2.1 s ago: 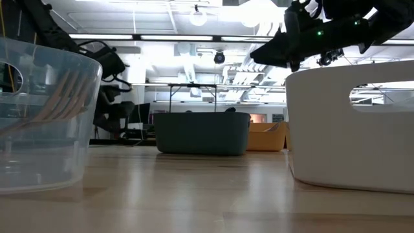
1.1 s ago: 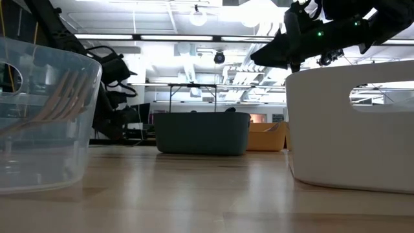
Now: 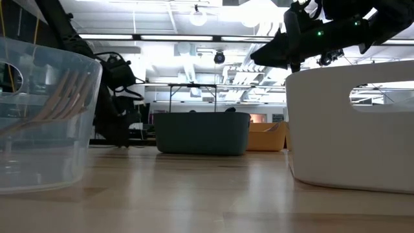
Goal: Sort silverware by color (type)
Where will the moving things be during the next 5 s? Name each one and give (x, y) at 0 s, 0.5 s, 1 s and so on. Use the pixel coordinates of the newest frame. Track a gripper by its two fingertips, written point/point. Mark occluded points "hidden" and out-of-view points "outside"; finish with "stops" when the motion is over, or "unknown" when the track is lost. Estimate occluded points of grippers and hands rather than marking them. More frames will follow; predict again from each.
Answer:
teal plastic fork: (114, 146) (116, 147) (116, 147) (116, 147) (116, 147) (117, 147) (120, 147) (124, 142) (134, 113) (148, 85) (153, 72)
robot's left gripper: (119, 147)/(125, 147) (121, 148)/(127, 148) (121, 148)/(127, 148) (121, 147)/(127, 147) (121, 147)/(127, 147) (121, 147)/(127, 148) (127, 147)/(130, 149) (125, 146)/(125, 146) (129, 113)/(129, 113) (153, 78)/(153, 78) (157, 70)/(157, 70)

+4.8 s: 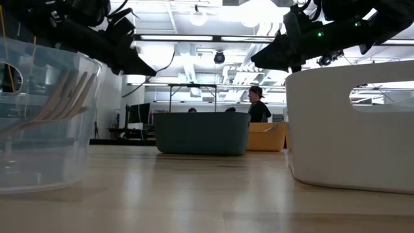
teal plastic fork: (151, 76) (157, 65) (161, 50) (163, 42) (166, 35) (196, 56) (197, 32) (197, 29) (198, 31) (228, 47) (282, 45)
robot's left gripper: (155, 74)/(155, 74) (160, 63)/(160, 63) (164, 48)/(164, 48) (164, 49)/(164, 49) (172, 27)/(172, 27) (198, 51)/(198, 51) (202, 28)/(202, 28) (205, 19)/(205, 19) (205, 21)/(205, 20) (183, 24)/(184, 21) (158, 13)/(158, 10)
robot's right gripper: (251, 60)/(254, 65) (251, 60)/(254, 65) (251, 60)/(254, 64) (252, 61)/(253, 63) (250, 40)/(250, 48) (236, 20)/(236, 29) (203, 44)/(205, 51) (187, 28)/(192, 41) (189, 32)/(189, 33) (213, 54)/(213, 54) (301, 64)/(301, 64)

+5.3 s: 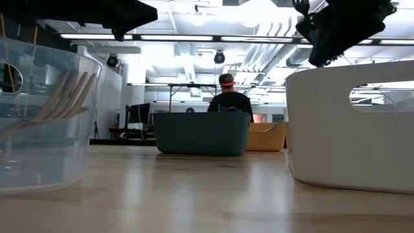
teal plastic fork: (317, 40) (330, 59) hidden hidden hidden hidden hidden hidden hidden hidden hidden
robot's right gripper: (312, 64)/(312, 64) (344, 100)/(344, 100) (371, 98)/(362, 99) (355, 76)/(341, 78) outside/(407, 76) outside outside outside outside outside (325, 72)/(325, 72)

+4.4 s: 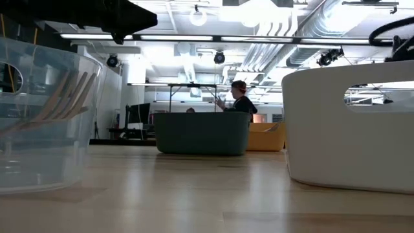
peach plastic fork: hidden hidden (226, 30) (205, 35) (190, 33) (182, 31) (182, 32) (180, 34) (172, 36) (161, 36) (127, 36)
robot's left gripper: (157, 22)/(157, 18) (157, 22)/(157, 18) (157, 24)/(157, 21) (160, 25)/(160, 21) (183, 30)/(184, 20) (180, 32)/(178, 18) (184, 27)/(181, 11) (183, 18)/(183, 15) (179, 18)/(179, 18) (159, 21)/(159, 20) (154, 20)/(154, 19)
robot's right gripper: outside (340, 79)/(340, 79) (247, 46)/(247, 46) (204, 39)/(204, 39) (186, 36)/(186, 37) (181, 28)/(181, 28) (182, 37)/(182, 37) (183, 42)/(183, 42) (182, 41)/(184, 44) (196, 31)/(201, 39) (215, 39)/(217, 45)

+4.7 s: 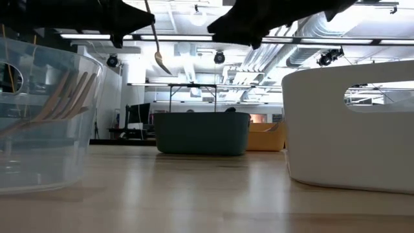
peach plastic fork: (155, 36) (107, 36) (60, 37) (25, 44) (41, 84) (47, 125) stops
robot's left gripper: (155, 20)/(155, 19) (151, 15)/(151, 14) outside (50, 41)/(48, 40) (51, 86)/(39, 84) (127, 23)/(113, 16) (167, 32)/(163, 25) (162, 45)/(159, 39) (38, 102)/(40, 100) outside outside
robot's right gripper: (208, 31)/(211, 39) (226, 60)/(228, 65) (241, 90)/(244, 90) (243, 91)/(247, 92) (243, 92)/(247, 92) (246, 75)/(249, 79) (265, 57)/(268, 62) (265, 60)/(269, 65) stops

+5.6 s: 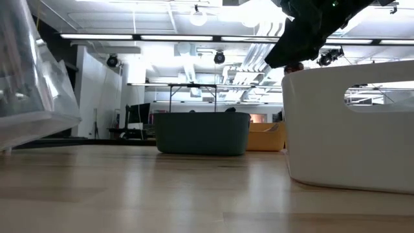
peach plastic fork: (23, 94) (31, 163) (32, 163) (32, 163) (34, 122) (34, 139) (34, 156) (34, 163) stops
stacked peach plastic forks: (13, 68) (44, 109) (43, 110) (40, 110) (19, 72) (32, 89) (45, 106) (50, 113) stops
clear plastic bin: (31, 79) (46, 114) (46, 114) (45, 114) (36, 79) (41, 94) (46, 109) (48, 115) stops
robot's right gripper: (266, 62)/(270, 67) (266, 62)/(270, 67) (266, 62)/(270, 67) (263, 78)/(266, 81) stops

